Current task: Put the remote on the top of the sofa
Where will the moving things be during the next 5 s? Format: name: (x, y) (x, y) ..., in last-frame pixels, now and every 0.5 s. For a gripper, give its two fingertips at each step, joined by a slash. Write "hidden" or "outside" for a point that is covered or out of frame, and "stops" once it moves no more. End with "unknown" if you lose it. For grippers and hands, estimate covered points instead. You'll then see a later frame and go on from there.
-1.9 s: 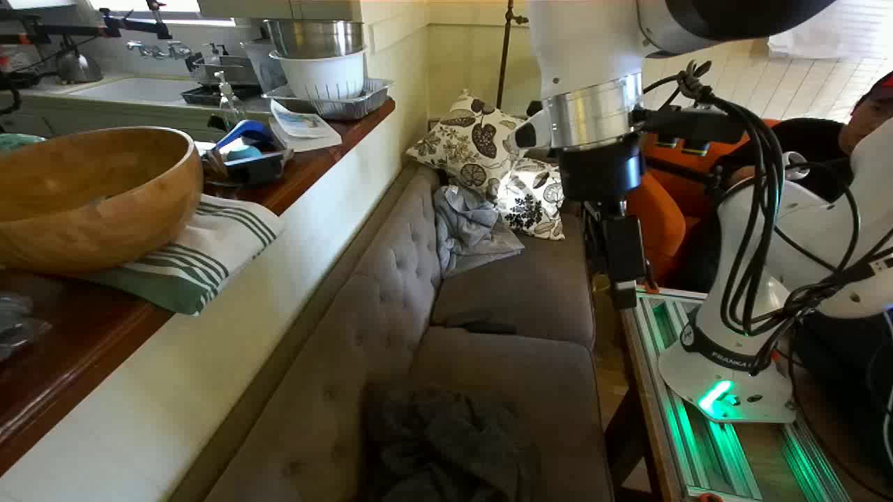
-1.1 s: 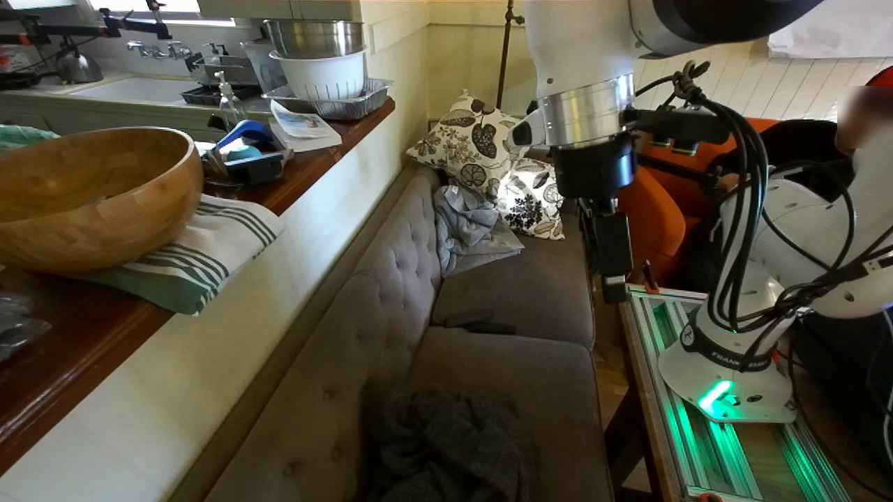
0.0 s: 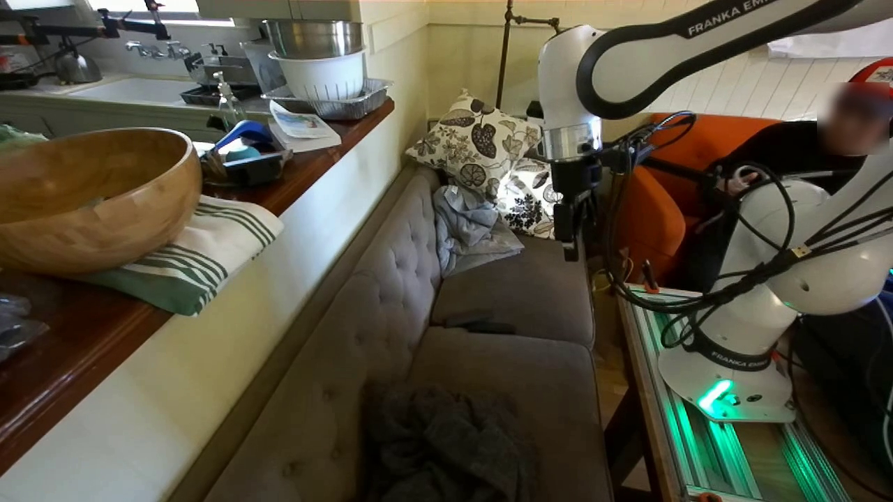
gripper: (589, 241)/(572, 259) (577, 244)/(557, 262) (570, 266)/(549, 281) (585, 245)/(566, 262) (584, 238)/(562, 254) (580, 245)/(566, 264) (559, 244)/(554, 264) (537, 259)/(526, 278) (536, 269)/(520, 287) (531, 274)/(522, 295) (530, 286)/(527, 309)

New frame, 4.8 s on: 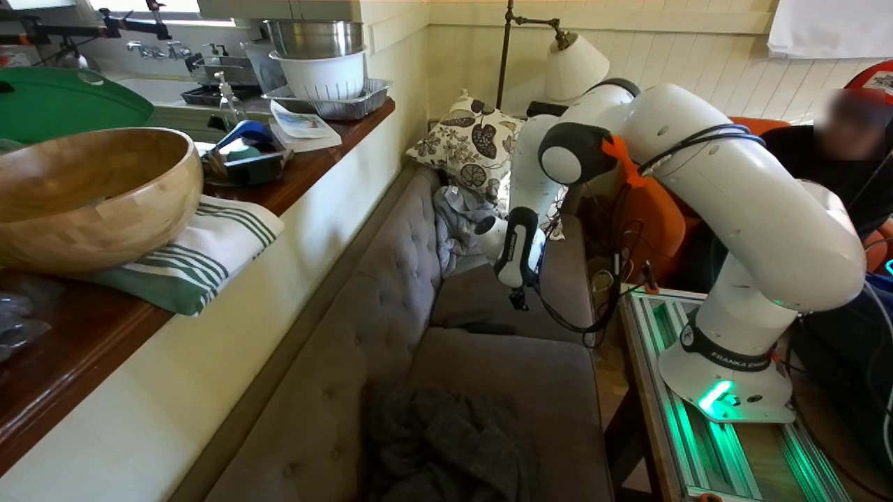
black remote control: (488, 328) (488, 328) (488, 328) (488, 328) (488, 328) (488, 328) (488, 328) (488, 328) (489, 326) (487, 314) (488, 301)
gripper: (530, 285)/(527, 307) (522, 286)/(520, 308) (508, 293)/(508, 315) (497, 305)/(497, 327) (501, 308)/(500, 329) (502, 310)/(502, 329) (497, 313)/(495, 332) (496, 318)/(494, 334) (496, 323)/(495, 330) (491, 307)/(490, 315) (487, 297)/(486, 304)

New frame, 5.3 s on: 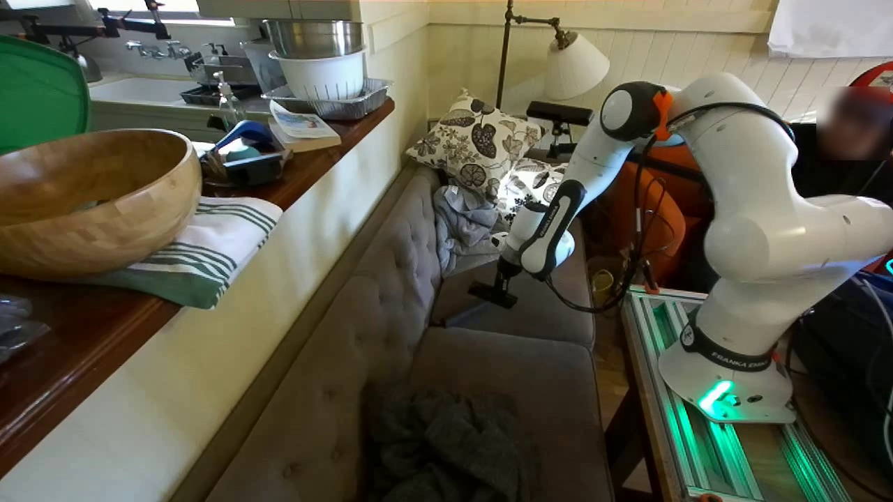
black remote control: (493, 296) (472, 290) (439, 281) (423, 278) (408, 276) (386, 276) (359, 277) (341, 280) (338, 291) stops
gripper: (495, 293)/(495, 300) (479, 291)/(479, 298) (430, 273)/(430, 280) (388, 257)/(386, 263) (405, 276)/(404, 282) (393, 277)/(391, 282) (361, 283)/(359, 286) (344, 285)/(341, 287) (342, 298)/(339, 298) (346, 300)/(343, 299) (348, 304)/(344, 302)

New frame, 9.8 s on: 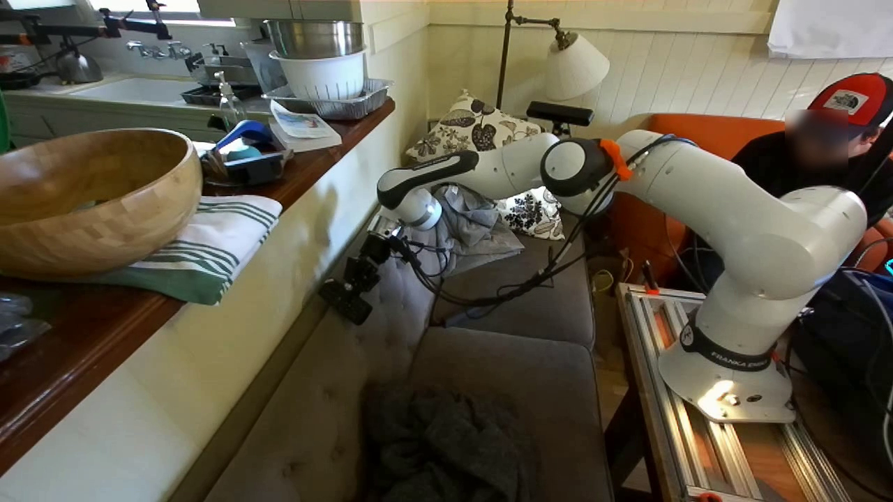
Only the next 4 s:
gripper: (354, 304)/(348, 301) (349, 304)/(343, 302) (352, 305)/(340, 300) (354, 304)/(334, 295) (357, 301)/(335, 292) (363, 297)/(338, 289) (365, 292)/(339, 289) (365, 287)/(340, 288) (372, 261)/(351, 269)

